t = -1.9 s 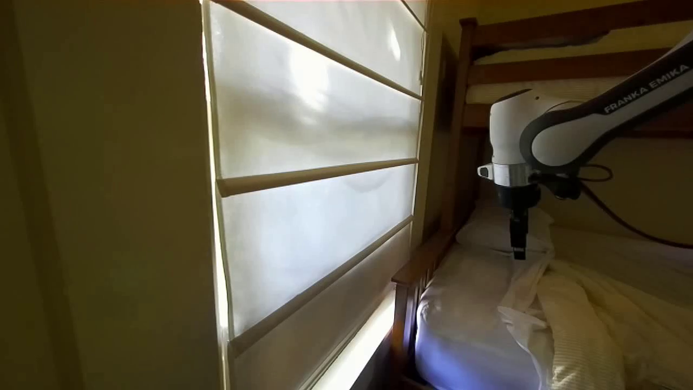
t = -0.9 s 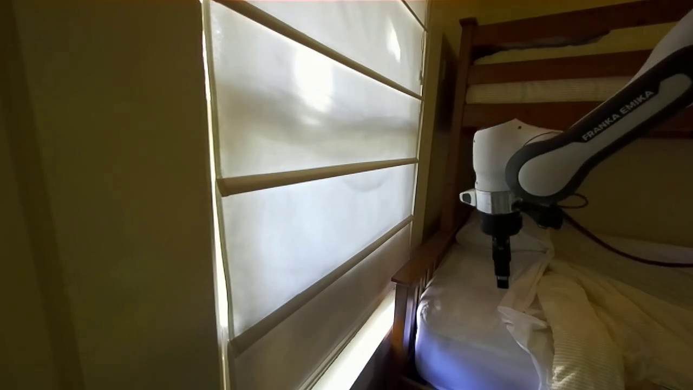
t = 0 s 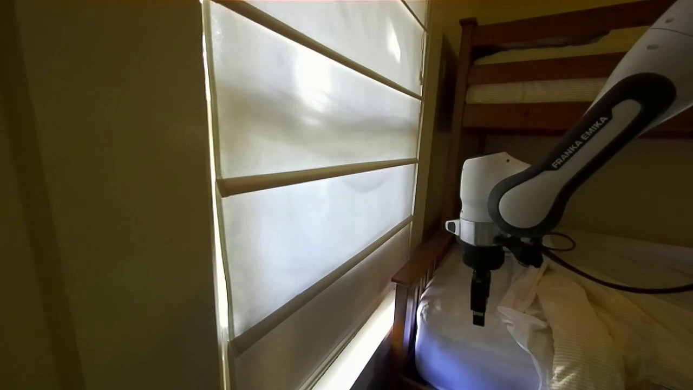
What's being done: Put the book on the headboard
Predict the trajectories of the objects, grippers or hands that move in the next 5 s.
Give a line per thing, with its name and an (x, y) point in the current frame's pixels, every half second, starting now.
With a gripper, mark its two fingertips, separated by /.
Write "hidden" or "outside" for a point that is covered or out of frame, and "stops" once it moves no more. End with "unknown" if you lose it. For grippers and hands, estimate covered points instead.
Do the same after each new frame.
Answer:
gripper: (482, 302)/(479, 322) (485, 333)/(477, 354) (494, 380)/outside outside outside outside outside outside outside outside outside

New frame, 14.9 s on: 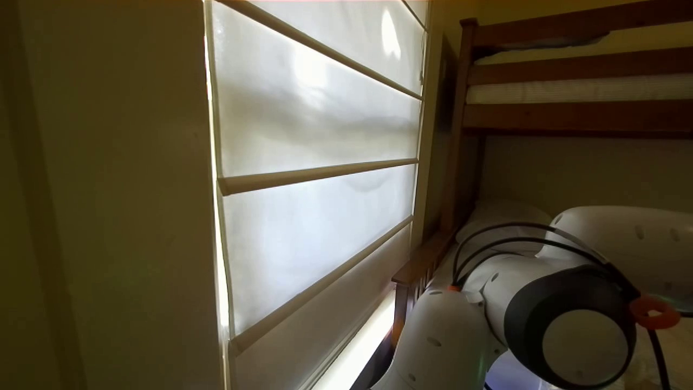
white book: hidden hidden hidden hidden hidden hidden hidden hidden hidden (462, 347) (471, 316)
gripper: outside outside outside outside outside outside outside outside (452, 357)/(449, 362) (480, 346)/(479, 352) (483, 310)/(481, 315)

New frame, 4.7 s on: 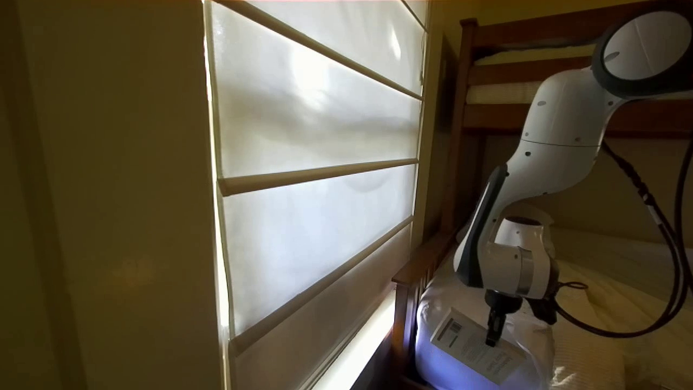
white book: (476, 346) (466, 290) (464, 246) (473, 229) (482, 222) (481, 227) (466, 237) (456, 238) (449, 236) (441, 237) (427, 234)
gripper: (491, 339)/(490, 344) (478, 286)/(475, 290) (482, 240)/(478, 243) (485, 236)/(480, 238) (501, 220)/(496, 224) (506, 225)/(503, 231) (488, 236)/(487, 242) (470, 231)/(470, 238) (470, 231)/(470, 237) (459, 228)/(460, 234) (438, 220)/(440, 227)

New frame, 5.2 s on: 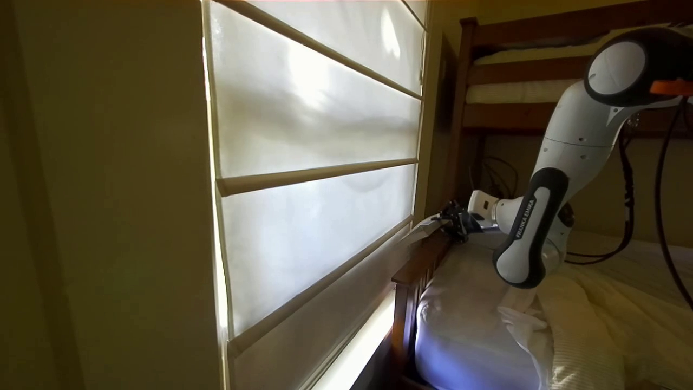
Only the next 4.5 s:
white book: (421, 232) (421, 241) (421, 251) (421, 259) (419, 260) (418, 261) (416, 263) (420, 264) stops
gripper: (433, 220)/(435, 226) (440, 247)/(442, 254) (433, 242)/(435, 249) (434, 251)/(436, 258) (441, 255)/(443, 262) (432, 253)/(435, 259) (433, 257)/(436, 263) (437, 259)/(440, 266) (438, 254)/(447, 274) (445, 243)/(457, 267)

